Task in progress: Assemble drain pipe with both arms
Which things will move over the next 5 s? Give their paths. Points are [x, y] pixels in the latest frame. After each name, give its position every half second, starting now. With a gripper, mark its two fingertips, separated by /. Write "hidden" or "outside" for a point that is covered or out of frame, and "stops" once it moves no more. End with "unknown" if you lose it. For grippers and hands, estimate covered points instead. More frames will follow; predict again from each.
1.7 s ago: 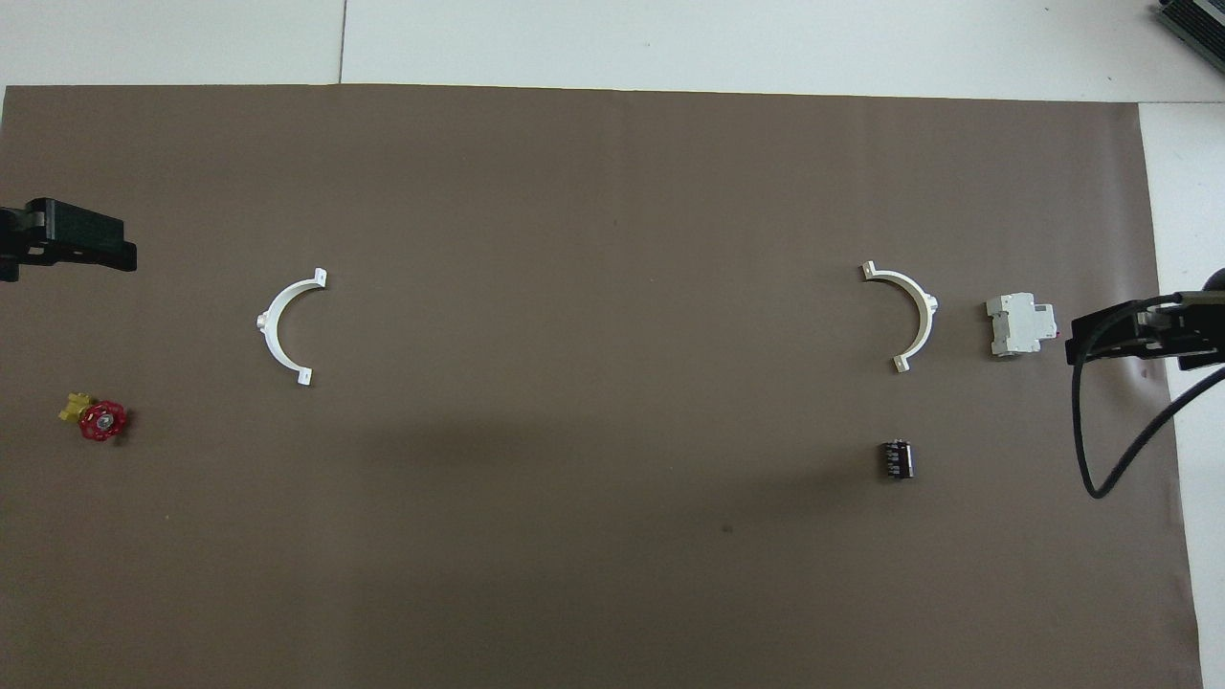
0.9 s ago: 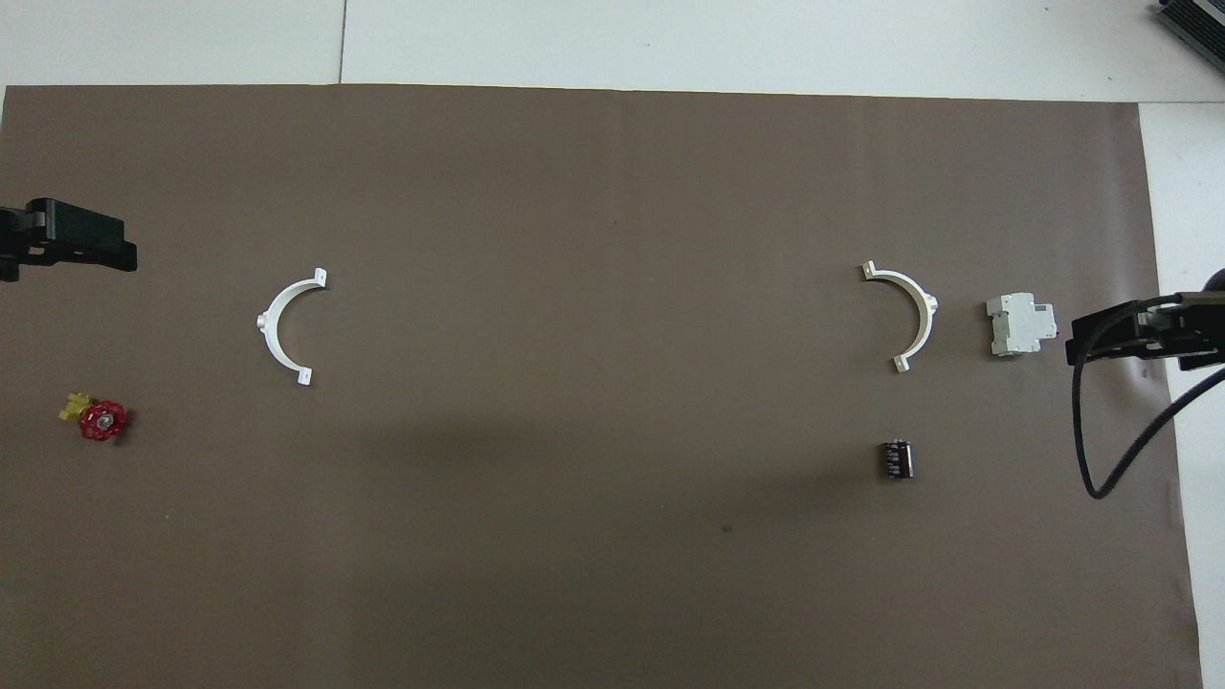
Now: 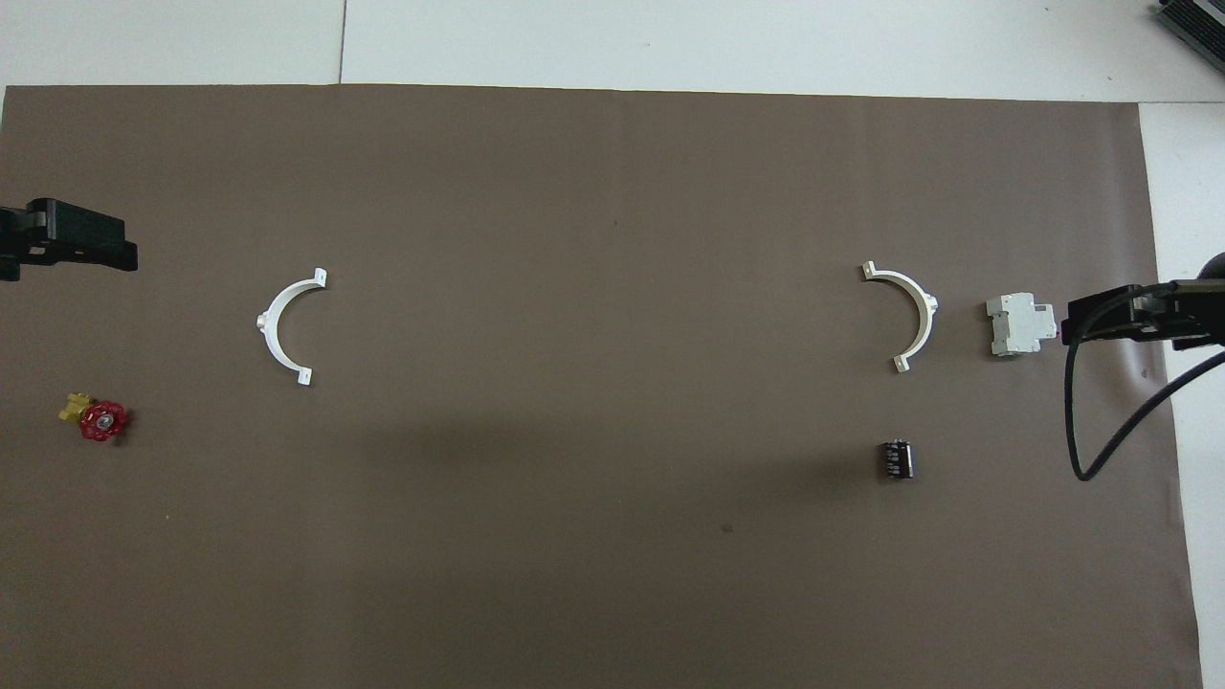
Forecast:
white half-ring pipe clamp: [905, 316] [905, 316] [905, 316] [905, 315] [902, 309] [843, 293] [684, 320] [630, 346] [632, 354] stops
robot's left gripper: [115, 253]/[2, 263] [116, 253]/[3, 263] [116, 253]/[3, 262] [120, 251]/[8, 261] [122, 251]/[11, 261] [123, 250]/[12, 260] [126, 252]/[15, 262] [128, 253]/[18, 263] [129, 253]/[19, 262] [131, 244]/[21, 253] [189, 250]/[95, 258]
robot's right gripper: [1175, 337]/[1072, 331] [1057, 300]/[976, 311] [969, 278]/[912, 305] [941, 288]/[910, 304] [928, 285]/[916, 291] [814, 285]/[800, 287] [691, 314]/[676, 315] [660, 332]/[646, 334] [660, 344]/[646, 347] [690, 326]/[632, 332] [903, 288]/[826, 279]

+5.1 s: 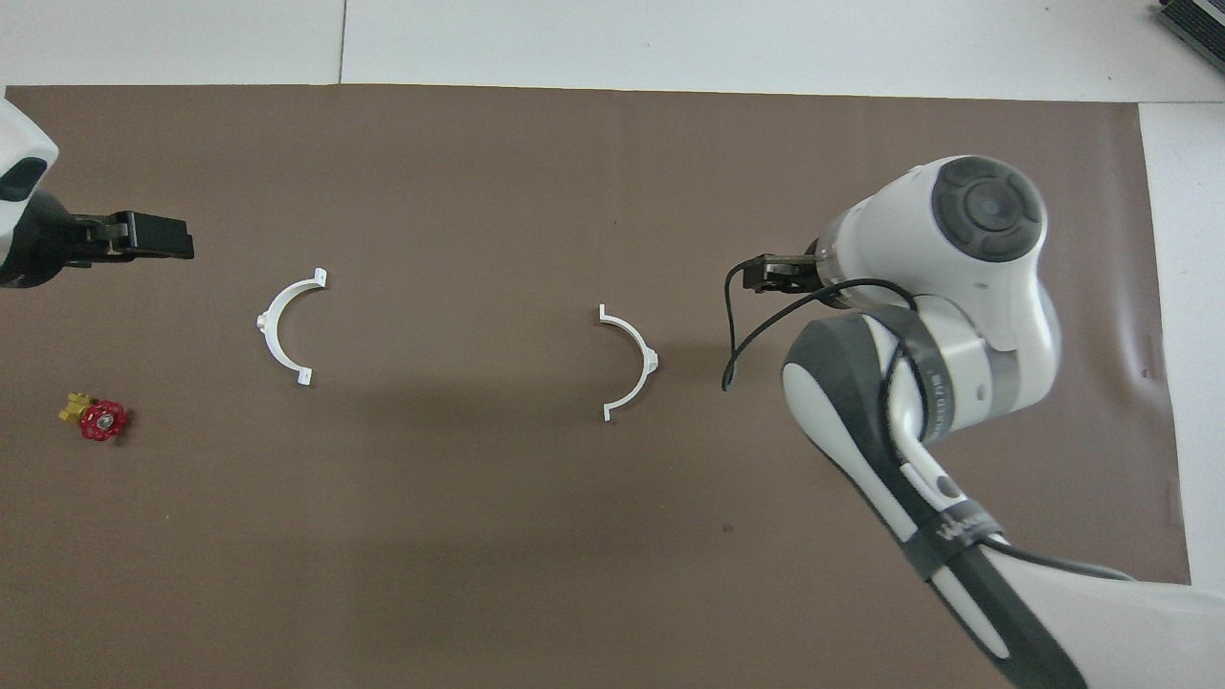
white half-ring pipe clamp: [289, 325] [289, 325] [289, 325] [289, 325] [289, 325] [289, 325] [292, 317] [296, 307] [367, 306] [508, 327] [564, 347]
robot's left gripper: [201, 256]/[110, 265] [245, 290]/[168, 301] [262, 294]/[189, 306] [279, 298]/[210, 309] [286, 303]/[219, 314] [289, 303]/[223, 314] [283, 306]/[246, 312] [273, 304]/[259, 306] [371, 303]/[355, 306] [517, 331]/[501, 333] [537, 346]/[522, 347]
robot's right gripper: [945, 292]/[867, 281] [1112, 309]/[1024, 297] outside/[1115, 313] [1216, 333]/[1107, 324] [1201, 333]/[1095, 325] stops

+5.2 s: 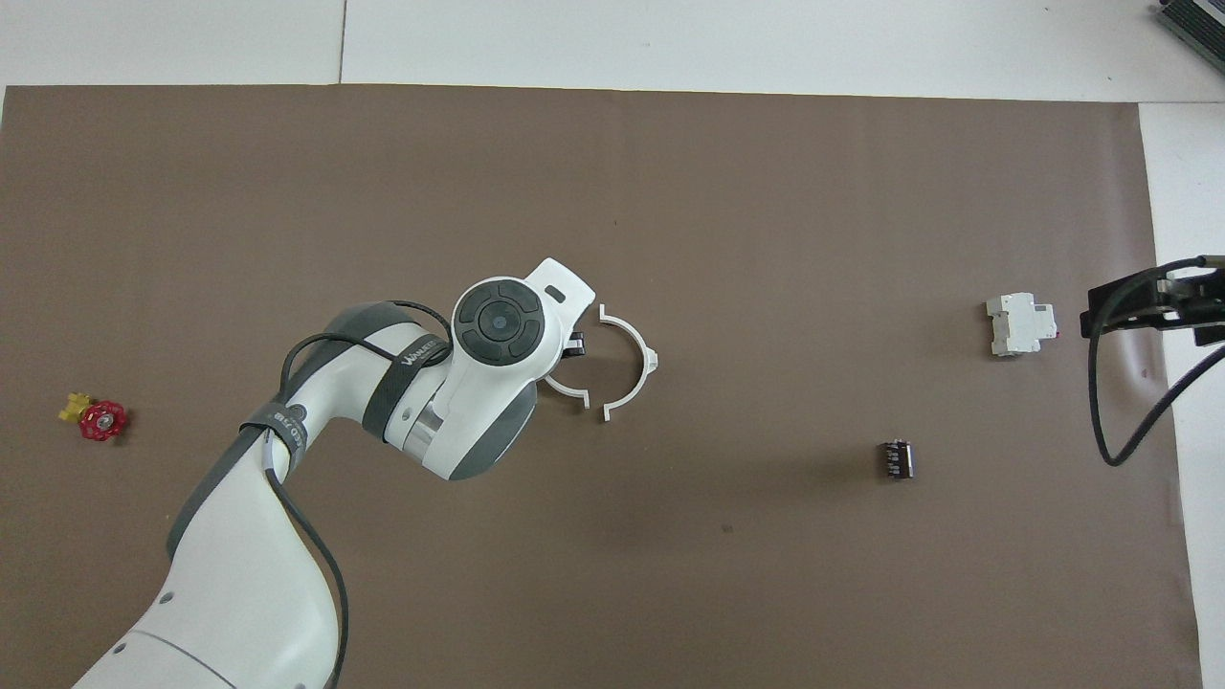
robot's left gripper: [537, 346]/[522, 348] [550, 346]/[536, 347] [549, 346]/[535, 347] [559, 356]/[544, 357] [560, 357]/[545, 358] [577, 356]/[523, 359] [496, 330]/[418, 336] [284, 304]/[189, 304] [152, 318]/[56, 314] [37, 319]/outside [64, 298]/outside

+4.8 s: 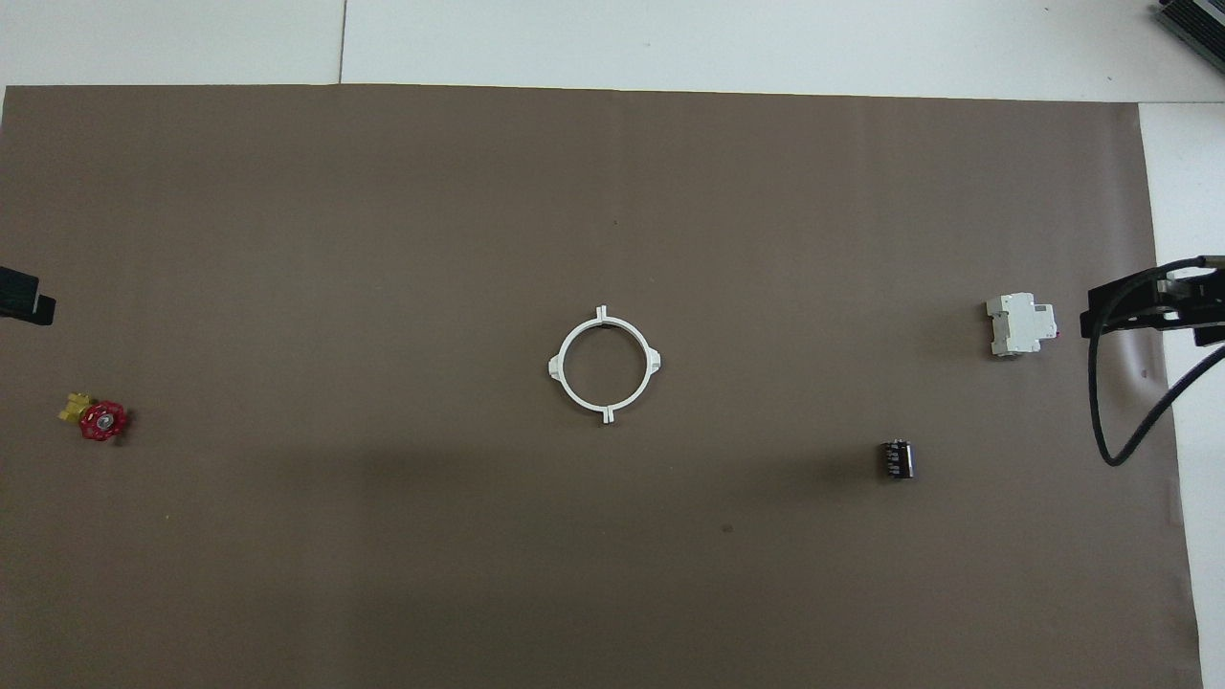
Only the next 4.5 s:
robot's left gripper: [27, 309]/outside [172, 308]/[60, 291] [150, 316]/[35, 302] [50, 305]/outside [94, 298]/outside [158, 295]/[48, 297] [155, 294]/[46, 297] [148, 291]/[38, 294] [154, 291]/[45, 294] [157, 290]/[47, 292]

